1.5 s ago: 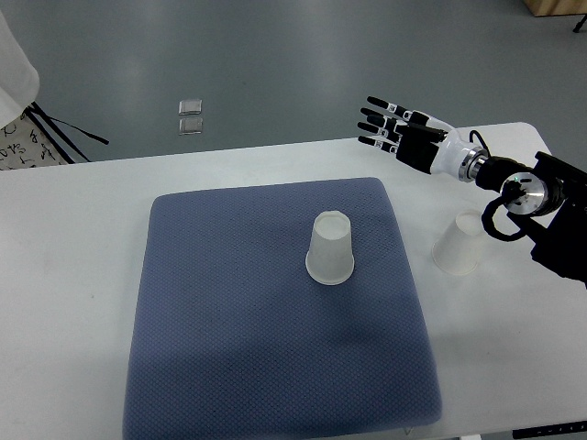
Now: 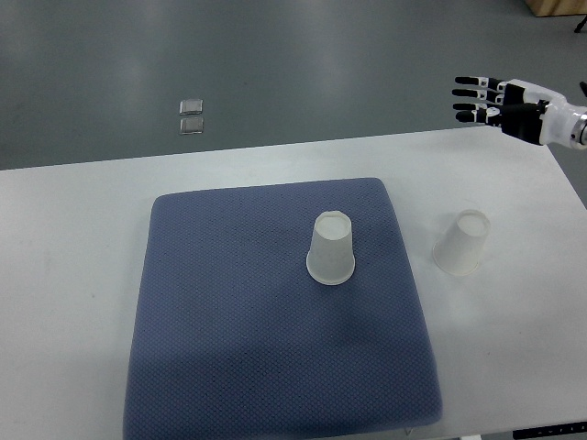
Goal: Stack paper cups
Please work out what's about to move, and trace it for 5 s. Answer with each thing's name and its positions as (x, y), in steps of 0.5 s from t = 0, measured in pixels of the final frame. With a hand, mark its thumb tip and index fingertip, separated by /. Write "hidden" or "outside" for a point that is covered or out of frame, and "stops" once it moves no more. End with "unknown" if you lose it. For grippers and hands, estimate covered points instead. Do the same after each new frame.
white paper cup: (460, 243) (460, 243) (460, 243) (460, 243) (460, 242) (457, 239) (447, 210) (403, 176) (362, 185) (344, 198) (334, 209)
five-fingered robot hand: (463, 115)/(455, 80) (478, 185)/(447, 140) (489, 243)/(440, 191) (482, 254)/(439, 203) (474, 253)/(436, 208) (469, 247)/(440, 216) (458, 216)/(432, 192) (418, 182)/(384, 157) (377, 190)/(342, 167) (359, 203)/(323, 182) (351, 214)/(315, 191)

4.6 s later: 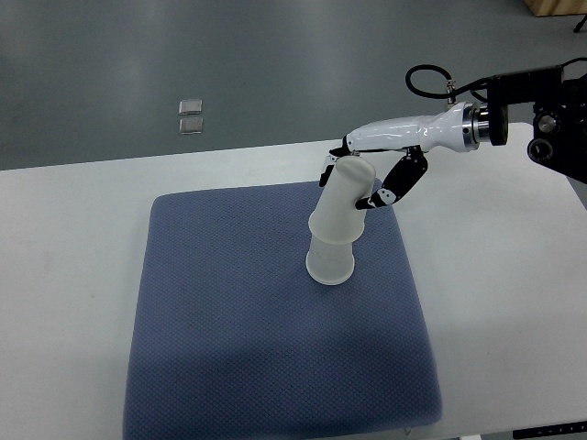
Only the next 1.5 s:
white paper cup: (341, 201) (333, 211) (331, 225) (331, 241)
five-fingered robot hand: (357, 205)/(321, 184) (350, 216)/(313, 193) (352, 195)/(323, 161) (357, 166)/(337, 119)

